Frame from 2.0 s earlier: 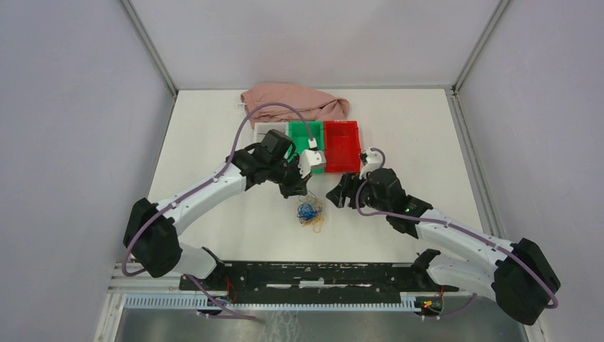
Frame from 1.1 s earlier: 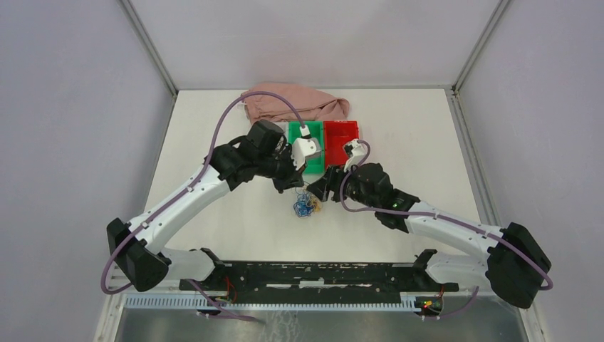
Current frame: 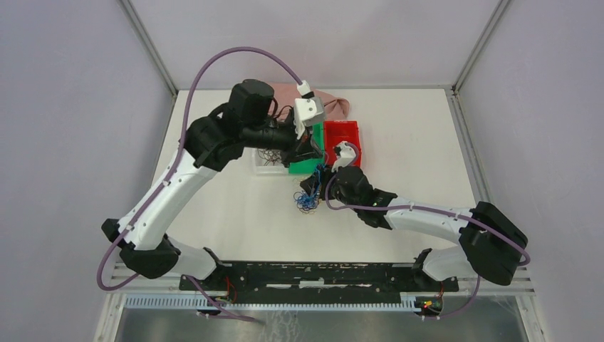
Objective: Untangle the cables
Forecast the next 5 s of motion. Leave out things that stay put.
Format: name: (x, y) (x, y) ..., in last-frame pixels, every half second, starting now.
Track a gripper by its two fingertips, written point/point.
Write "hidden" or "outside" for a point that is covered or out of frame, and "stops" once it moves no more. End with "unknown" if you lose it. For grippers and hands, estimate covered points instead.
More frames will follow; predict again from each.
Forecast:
long blue cable: (311, 189) (311, 151) (311, 118) (315, 111) (318, 108) (312, 93) (315, 100) (318, 117) (308, 118) (306, 129) (306, 143)
knotted blue cable: (306, 201) (302, 200) (298, 192) (301, 192) (308, 209) stops
yellow cable: (308, 201) (305, 201) (301, 195) (306, 194) (316, 207) (315, 200) (318, 198) stops
robot's left gripper: (323, 154)/(323, 154) (317, 109)/(317, 109) (308, 92)/(308, 92) (309, 95)/(309, 95) (311, 88)/(311, 88) (298, 59)/(298, 59) (310, 78)/(310, 78) (314, 94)/(314, 94) (307, 92)/(307, 92) (304, 94)/(304, 94) (307, 123)/(307, 123)
robot's right gripper: (302, 183)/(316, 182) (314, 197)/(328, 196) (316, 191)/(332, 188) (297, 175)/(311, 165) (301, 189)/(311, 183) (311, 209)/(321, 206) (314, 196)/(326, 192) (327, 182)/(342, 179) (343, 180)/(360, 178) (347, 179)/(364, 178) (352, 178)/(369, 178)

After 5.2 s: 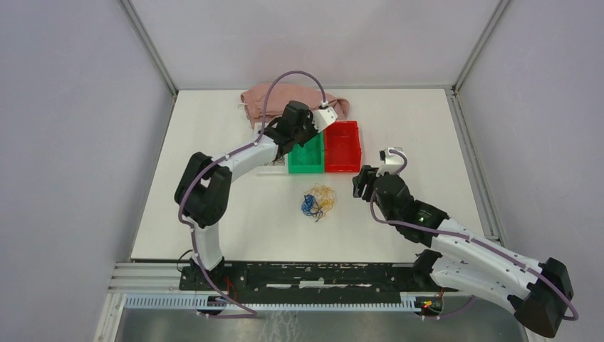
yellow cable: (322, 199) (322, 199) (322, 199) (322, 199) (322, 199) (317, 196) (308, 189) (307, 190) (307, 192) (320, 204) (328, 210)
robot's left gripper: (309, 130)/(309, 130) (305, 141)/(307, 144) (301, 112)/(314, 135) (297, 182)/(303, 201) (295, 179)/(302, 194) (294, 169)/(301, 183) (295, 166)/(298, 175) (302, 174)/(303, 178) (300, 171)/(300, 171) (295, 167)/(296, 172) (293, 179)/(295, 191)
robot's right gripper: (354, 178)/(371, 178) (355, 180)/(371, 180) (352, 183)/(366, 183) (344, 189)/(358, 188) (323, 191)/(335, 188) (320, 184)/(320, 184) (312, 172)/(312, 172) (309, 174)/(309, 174) (308, 176)/(308, 176) (311, 185)/(312, 185) (325, 186)/(334, 185)

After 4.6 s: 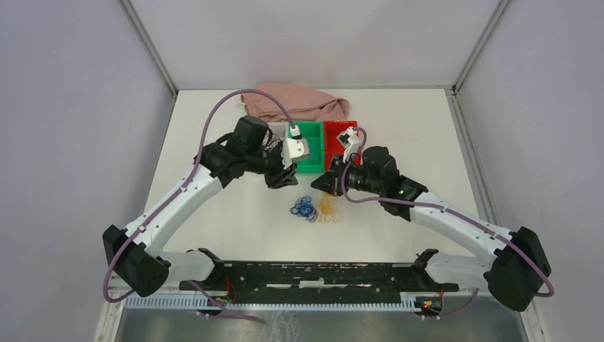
yellow cable: (327, 209) (328, 211) (328, 211) (324, 210) (321, 211) (320, 212) (317, 207) (313, 198) (308, 189) (304, 185) (300, 181)
robot's left gripper: (295, 173)/(297, 183) (293, 178)/(295, 191) (292, 178)/(294, 190) (292, 178)/(294, 191) (292, 176)/(294, 190) (291, 177)/(293, 191) (291, 178)/(293, 191) (294, 173)/(298, 186) (299, 182)/(301, 194) (300, 189)/(300, 189) (293, 175)/(293, 175)
robot's right gripper: (312, 184)/(312, 184) (333, 190)/(342, 189) (341, 212)/(351, 211) (331, 215)/(339, 214) (326, 213)/(332, 212) (322, 208)/(330, 207) (327, 203)/(327, 203) (319, 185)/(319, 185) (308, 191)/(308, 191) (303, 196)/(303, 196) (323, 193)/(323, 193)

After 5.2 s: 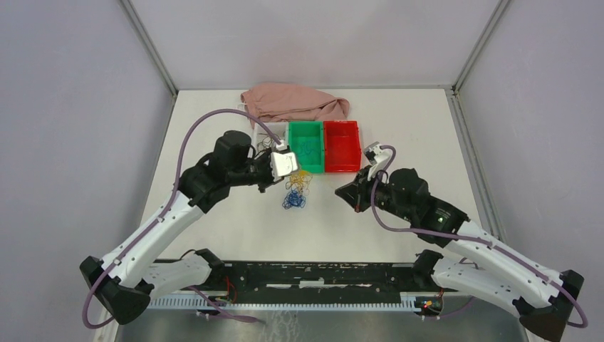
knotted blue cable: (294, 198) (309, 216) (336, 221) (305, 223) (298, 222) (298, 222) (299, 221) (302, 219) (304, 218) (279, 226) (281, 232)
yellow cable: (298, 180) (344, 196) (324, 198) (300, 199) (295, 197) (294, 195) (294, 193) (294, 193) (294, 194) (283, 194) (290, 186)
robot's left gripper: (291, 173)/(291, 173) (283, 178)/(285, 201) (297, 165)/(301, 191) (310, 183)/(310, 183) (308, 173)/(308, 173) (309, 171)/(309, 171) (308, 171)/(308, 171) (309, 172)/(309, 172) (309, 171)/(309, 171) (312, 167)/(312, 167) (309, 147)/(309, 147)
robot's right gripper: (336, 190)/(336, 190) (353, 180)/(353, 180) (320, 184)/(320, 184) (305, 181)/(305, 181) (315, 190)/(328, 182) (301, 186)/(312, 179) (311, 183)/(321, 175) (299, 181)/(309, 175) (296, 179)/(305, 174) (282, 181)/(290, 178) (294, 189)/(302, 187)

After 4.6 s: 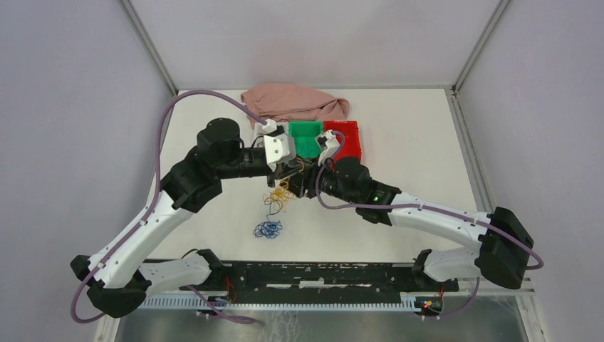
knotted blue cable: (268, 228) (284, 233) (300, 220) (303, 210) stops
yellow cable: (280, 194) (293, 185) (299, 174) (289, 135) (216, 144) (258, 153) (280, 171) (277, 175) (281, 174) (284, 179) (284, 174)
robot's left gripper: (312, 165)/(312, 165) (307, 143)/(307, 143) (290, 105)/(290, 105) (256, 52)/(256, 52) outside (259, 68)/(259, 68) (287, 91)/(287, 91) stops
robot's right gripper: (282, 181)/(289, 179) (298, 191)/(305, 189) (314, 201)/(322, 200) (328, 203)/(337, 202) (340, 211)/(350, 211) (295, 164)/(308, 154) (291, 163)/(298, 157) (287, 162)/(297, 155) (293, 169)/(301, 163) (294, 170)/(305, 162) (295, 164)/(303, 158)

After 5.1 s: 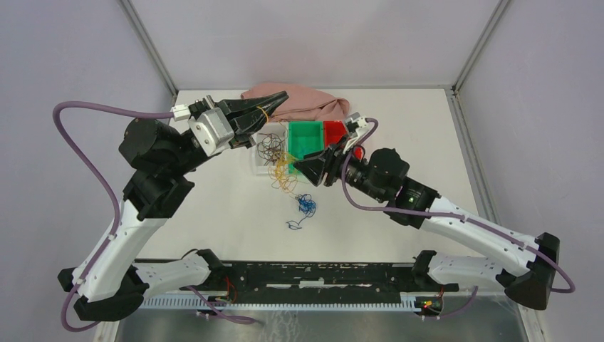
yellow cable: (283, 171) (286, 177) (287, 169) (281, 175) (280, 174) (279, 170) (269, 184) (296, 179) (305, 167) (291, 158) (284, 142)
robot's left gripper: (288, 93)/(288, 93) (289, 94)/(289, 94) (292, 97)/(292, 97) (298, 103)/(298, 103) (298, 101)/(298, 101) (301, 102)/(301, 102) (302, 103)/(302, 103) (287, 86)/(287, 86) (270, 76)/(270, 76) (216, 14)/(216, 14) outside
robot's right gripper: (294, 162)/(304, 156) (292, 154)/(301, 149) (293, 149)/(302, 145) (290, 145)/(301, 141) (283, 149)/(294, 145) (271, 149)/(281, 145) (283, 171)/(292, 169) (304, 186)/(311, 185) (324, 195)/(331, 195) (338, 204)/(345, 205) (345, 205)/(350, 206)

